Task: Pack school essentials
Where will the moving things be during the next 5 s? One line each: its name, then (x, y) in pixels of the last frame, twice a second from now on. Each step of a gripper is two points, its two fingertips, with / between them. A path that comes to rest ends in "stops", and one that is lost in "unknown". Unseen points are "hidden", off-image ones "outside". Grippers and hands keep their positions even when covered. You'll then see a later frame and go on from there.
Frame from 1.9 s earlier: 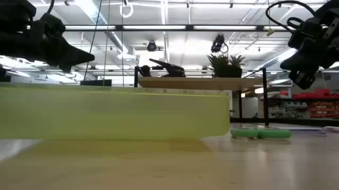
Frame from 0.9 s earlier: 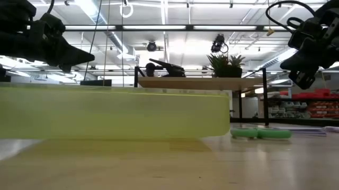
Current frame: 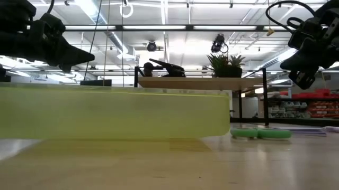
robot's left gripper: (94, 57)/(94, 56) (95, 54)/(95, 52) (96, 53)/(96, 51) (96, 47)/(96, 45) (95, 49)/(95, 48) stops
robot's right gripper: (282, 68)/(282, 68) (282, 68)/(282, 68) (265, 71)/(265, 72) (264, 71)/(265, 71) (257, 59)/(257, 59) (242, 62)/(242, 63) (221, 56)/(221, 56) (243, 69)/(238, 77) (265, 89)/(254, 98) (248, 97)/(230, 103) (266, 114)/(240, 115)

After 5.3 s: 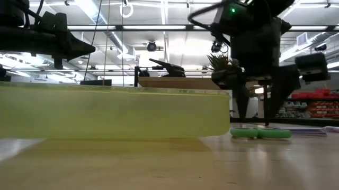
green-handled scissors: (260, 132) (261, 132) (261, 132) (261, 132) (261, 132) (259, 133) (251, 132) (243, 125) (236, 100) (212, 76) (169, 57)
robot's right gripper: (273, 121)/(245, 121) (272, 129)/(244, 127) (264, 121)/(228, 117) (275, 128)/(237, 123) (269, 124)/(235, 122) (270, 135)/(240, 134) (257, 134)/(240, 133) (253, 123)/(237, 122) (247, 96)/(232, 96) (237, 79)/(222, 81) (188, 67)/(181, 70)

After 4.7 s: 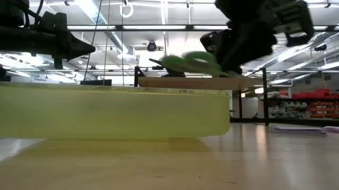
translucent yellow pencil case: (111, 113) (111, 113) (111, 113) (112, 116) (112, 121) (113, 125) (113, 120) stops
green-handled scissors: (200, 65) (148, 52) (107, 63) (94, 84) (101, 111) (106, 133) stops
robot's right gripper: (219, 70)/(208, 71) (157, 52)/(154, 57) (107, 51)/(110, 58) (107, 93)/(114, 97) (117, 109)/(120, 110) (116, 109)/(120, 110) (123, 61)/(127, 68) (181, 69)/(178, 76) (285, 79)/(272, 87) outside/(333, 122) outside/(312, 121)

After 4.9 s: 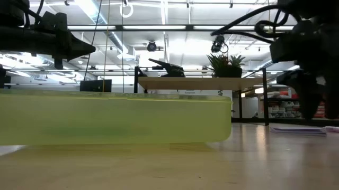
robot's right gripper: (335, 119)/(311, 120) outside/(330, 122) outside outside outside outside outside outside outside outside outside

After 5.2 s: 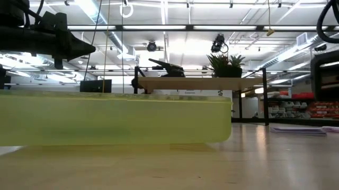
orange pencil with eraser: hidden hidden hidden hidden hidden hidden hidden (336, 96) (285, 66) (195, 65) (105, 64)
robot's right gripper: outside outside outside outside outside outside outside outside (276, 40)/(270, 41) (167, 34)/(164, 35) (67, 53)/(67, 55)

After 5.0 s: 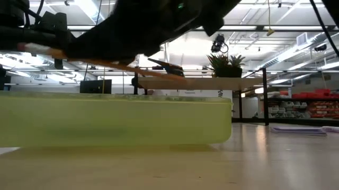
orange pencil with eraser: (105, 64) (105, 95) (106, 127) (106, 139) stops
robot's right gripper: (67, 53)/(67, 55) (50, 93)/(51, 93) (64, 111)/(65, 114) (139, 30)/(125, 40) (338, 49)/(315, 58) outside outside outside outside outside outside

